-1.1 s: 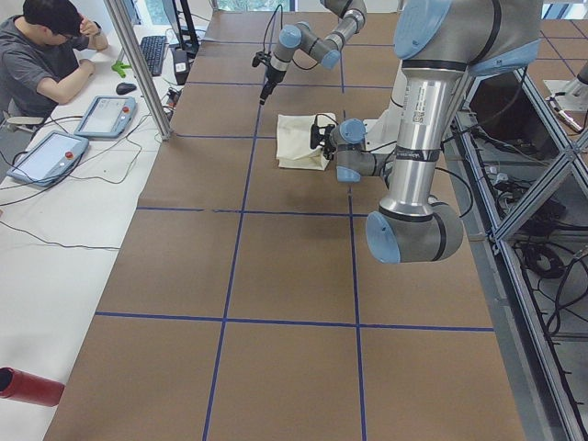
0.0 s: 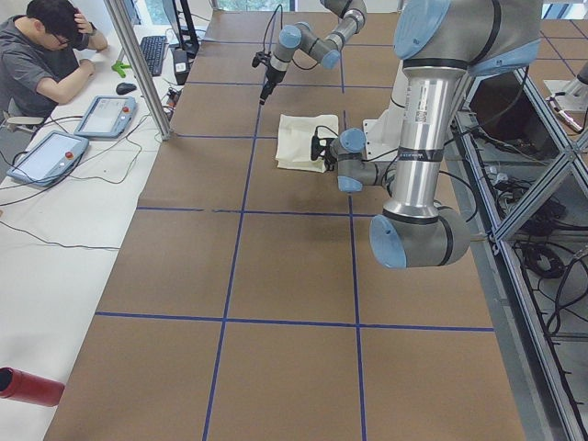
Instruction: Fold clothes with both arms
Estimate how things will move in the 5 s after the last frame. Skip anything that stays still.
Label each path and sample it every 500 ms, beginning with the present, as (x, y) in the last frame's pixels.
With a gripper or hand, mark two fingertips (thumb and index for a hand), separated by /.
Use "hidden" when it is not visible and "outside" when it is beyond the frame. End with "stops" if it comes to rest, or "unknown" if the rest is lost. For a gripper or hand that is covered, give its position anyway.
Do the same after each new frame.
hand on the left: (76, 28)/(71, 17) (73, 24)/(66, 14) (70, 16)/(62, 9) (66, 9)/(57, 4) (68, 13)/(59, 6) (70, 18)/(61, 9) (71, 17)/(62, 8) (72, 11)/(61, 3) (71, 11)/(60, 4) stops
robot's left gripper: (324, 159)/(324, 159) (322, 166)/(322, 165) (320, 168)/(320, 158) (307, 171)/(308, 149) (300, 161)/(302, 139) (284, 162)/(290, 143) (258, 196)/(273, 178) (244, 284)/(263, 259) (272, 339)/(283, 306) (283, 340)/(292, 305) (280, 337)/(289, 303)
robot's right gripper: (263, 105)/(270, 95) (263, 105)/(270, 95) (263, 105)/(270, 95) (264, 104)/(270, 95) (268, 87)/(272, 77) (273, 55)/(273, 44) (278, 20)/(275, 10) (292, 5)/outside (303, 8)/outside stops

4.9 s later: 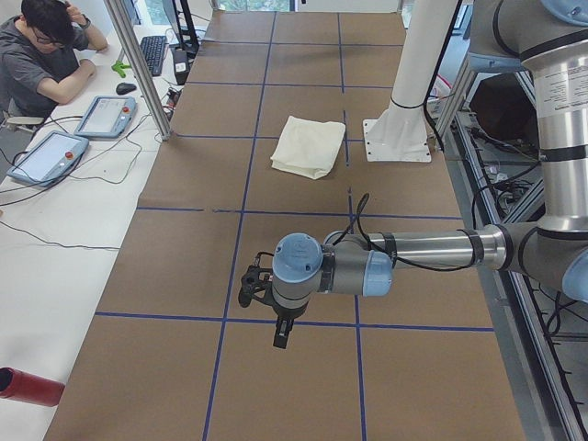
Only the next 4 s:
robot's left gripper: (282, 339)/(291, 305) (278, 327)/(288, 295) (279, 324)/(288, 292) stops

